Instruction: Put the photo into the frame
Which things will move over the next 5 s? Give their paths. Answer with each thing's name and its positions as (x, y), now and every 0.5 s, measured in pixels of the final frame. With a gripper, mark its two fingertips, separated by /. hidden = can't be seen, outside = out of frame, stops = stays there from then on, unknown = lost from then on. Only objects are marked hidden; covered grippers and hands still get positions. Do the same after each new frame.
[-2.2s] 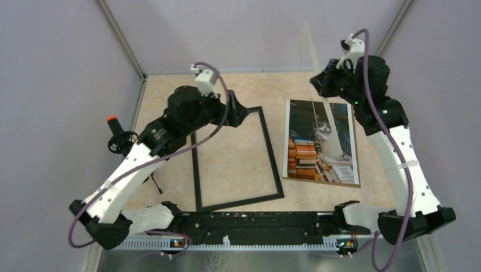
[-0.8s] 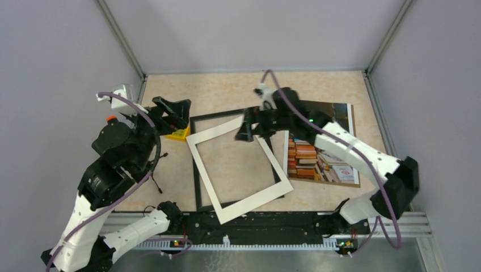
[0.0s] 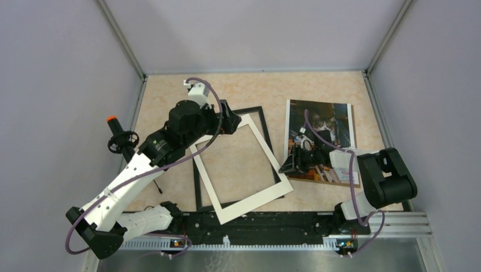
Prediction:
cream mat board: (238, 166) (238, 166) (238, 164) (240, 159) (239, 158) (238, 156) (236, 156) (233, 158) stops
robot's right gripper: (279, 171)/(284, 173) (281, 173)/(282, 173) (277, 171)/(277, 171) (279, 166)/(279, 166) (277, 164)/(277, 164) (276, 162)/(276, 162) (271, 165)/(271, 165) (268, 170)/(268, 170) (262, 167)/(263, 167) (258, 169)/(258, 169) (251, 169)/(266, 175)

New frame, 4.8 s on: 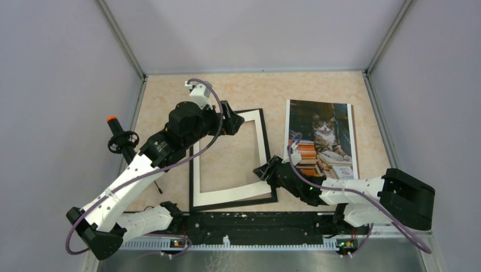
black picture frame: (232, 160) (232, 160) (232, 160) (232, 153) (237, 145) stops
cream mat board: (230, 159) (231, 159) (231, 159) (232, 153) (237, 145) stops
robot's left gripper: (222, 118)/(243, 118) (222, 119)/(243, 119) (223, 121)/(244, 121) (224, 122)/(244, 123) (232, 126)/(250, 127) (290, 142)/(305, 144) (288, 144)/(306, 147) (286, 145)/(304, 144) (288, 145)/(303, 139) (289, 145)/(303, 139) (295, 143)/(308, 139)
robot's right gripper: (254, 169)/(261, 173) (265, 171)/(280, 172) (268, 168)/(276, 167) (271, 150)/(274, 150) (267, 143)/(282, 143) (334, 126)/(348, 138) (331, 141)/(342, 153) (331, 139)/(342, 151) (330, 137)/(341, 148) stops

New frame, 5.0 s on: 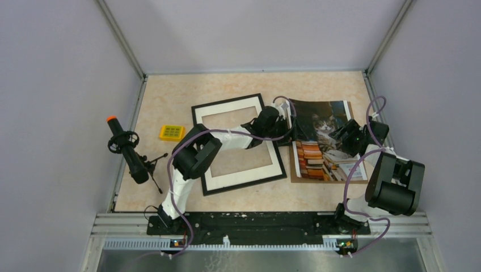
cat photo: (325, 140) (326, 140) (302, 126) (243, 80) (219, 94) (248, 130) (252, 137) (253, 137) (253, 133) (247, 119) (226, 134)
robot's left gripper: (296, 143)/(308, 138) (301, 141)/(303, 140) (290, 133)/(290, 133) (228, 93)/(228, 93) (230, 97)/(230, 97) (261, 138)/(261, 138) (266, 137)/(284, 148) (234, 113)/(258, 122) (235, 115)/(258, 123) (204, 104)/(230, 108) (174, 92)/(201, 94)
robot's right gripper: (330, 135)/(340, 146) (329, 136)/(340, 147) (315, 132)/(333, 139) (312, 124)/(331, 130) (305, 128)/(323, 133) (308, 131)/(314, 144) (295, 129)/(301, 141) (282, 137)/(287, 144) (280, 135)/(280, 135) (256, 98)/(256, 98) (239, 113)/(239, 113)

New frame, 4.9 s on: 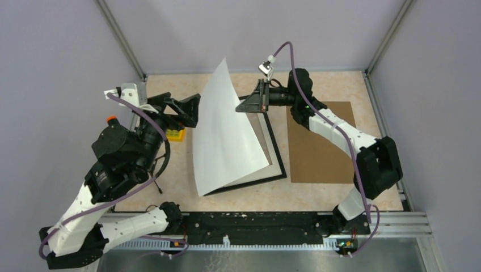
cat photo: (225, 132) (232, 147) (234, 146) (237, 144) stops
robot's left gripper: (172, 92)/(199, 94) (185, 93)/(213, 96) (187, 93)/(215, 96) (190, 94)/(218, 98) (191, 95)/(218, 98) (192, 96)/(219, 99) (202, 103)/(228, 108) (247, 127)/(268, 134) (279, 159)/(296, 163) (294, 154)/(312, 157) (286, 149)/(306, 153)
robot's right gripper: (236, 109)/(236, 109) (255, 130)/(255, 130) (261, 131)/(261, 131) (264, 131)/(264, 131) (261, 130)/(261, 130) (260, 128)/(261, 129) (272, 119)/(286, 120) (300, 146)/(314, 150) (339, 141)/(355, 154) (351, 141)/(366, 157) (351, 138)/(365, 154)

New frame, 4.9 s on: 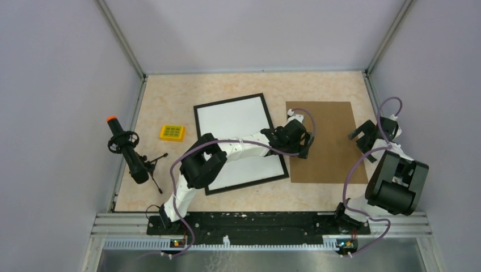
brown backing board: (324, 143) (324, 140) (323, 138) (315, 138) (309, 138) (310, 139) (314, 141) (321, 145) (322, 146) (322, 146) (318, 145)
robot's left gripper: (287, 149)/(306, 153) (289, 150)/(308, 150) (292, 149)/(309, 143) (306, 140)/(321, 136) (290, 149)/(308, 151) (276, 153)/(294, 158) (285, 153)/(302, 159) (284, 156)/(302, 158) (280, 146)/(298, 144) (283, 139)/(299, 138) (282, 128)/(297, 127)
robot's right gripper: (352, 138)/(366, 154) (349, 138)/(363, 153) (348, 131)/(362, 145) (335, 128)/(349, 141) (329, 134)/(346, 146) (302, 141)/(319, 148) (318, 139)/(333, 151) (324, 144)/(341, 157) (339, 119)/(356, 131) (339, 129)/(356, 140) (336, 138)/(353, 150)

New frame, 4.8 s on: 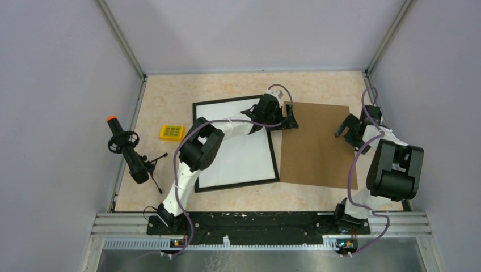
brown backing board: (318, 145) (318, 145) (319, 145) (312, 145) (307, 146) (306, 147) (305, 147) (306, 147) (305, 148) (302, 150) (300, 151)
robot's left gripper: (282, 129)/(298, 127) (282, 131)/(299, 134) (286, 131)/(300, 131) (291, 138)/(304, 136) (303, 137)/(316, 138) (281, 176)/(299, 182) (268, 188)/(288, 187) (277, 189)/(296, 184) (291, 176)/(311, 171) (289, 168)/(309, 170) (256, 148)/(274, 153)
robot's right gripper: (336, 137)/(354, 149) (336, 138)/(353, 150) (337, 138)/(354, 150) (339, 136)/(357, 148) (328, 132)/(343, 144) (328, 140)/(344, 153) (329, 141)/(345, 154) (329, 141)/(345, 154) (327, 144)/(342, 158) (325, 147)/(340, 161) (297, 142)/(314, 151)

